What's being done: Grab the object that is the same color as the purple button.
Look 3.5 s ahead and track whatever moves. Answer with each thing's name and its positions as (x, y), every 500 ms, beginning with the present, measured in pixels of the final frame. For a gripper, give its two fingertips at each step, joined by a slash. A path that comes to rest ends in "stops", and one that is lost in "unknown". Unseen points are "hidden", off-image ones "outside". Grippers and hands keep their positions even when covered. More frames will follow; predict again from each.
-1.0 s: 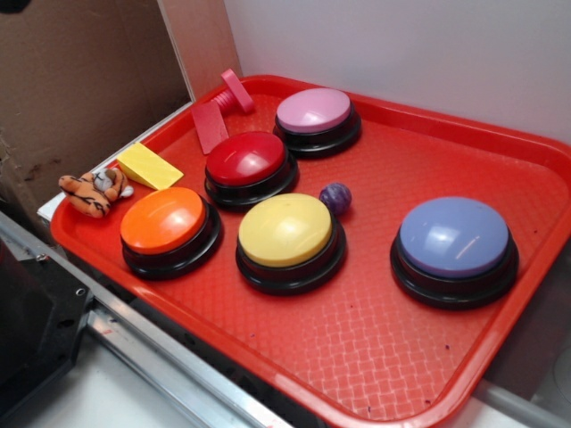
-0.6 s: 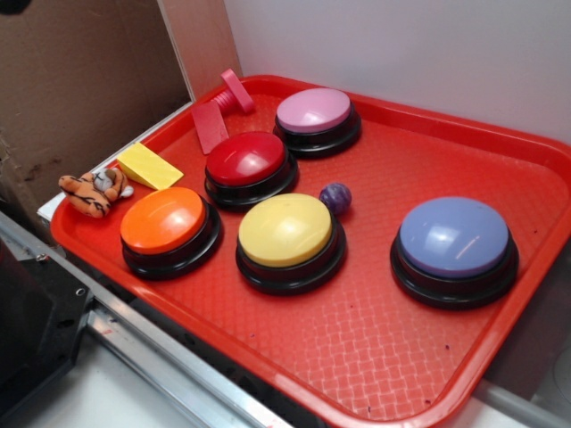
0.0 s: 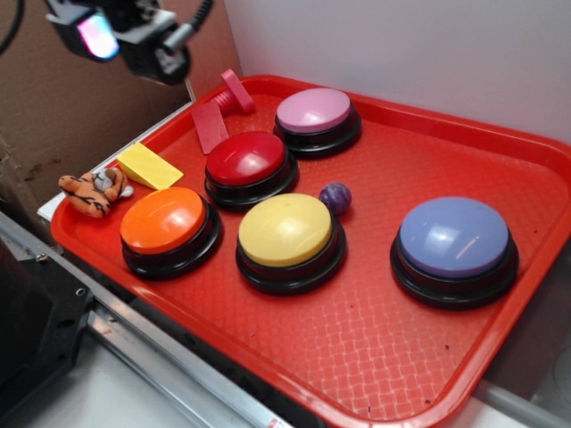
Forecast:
purple marbled ball: (335, 199) (335, 199) (335, 199) (335, 199) (333, 200) (327, 202) (324, 169) (320, 85)
robot's right gripper: (119, 58)/(174, 72) (230, 114)/(289, 125) (297, 133)/(357, 146) (331, 158)/(384, 181) (344, 184)/(397, 209) (321, 199)/(374, 221) (321, 196)/(357, 210) (317, 96)/(357, 104)

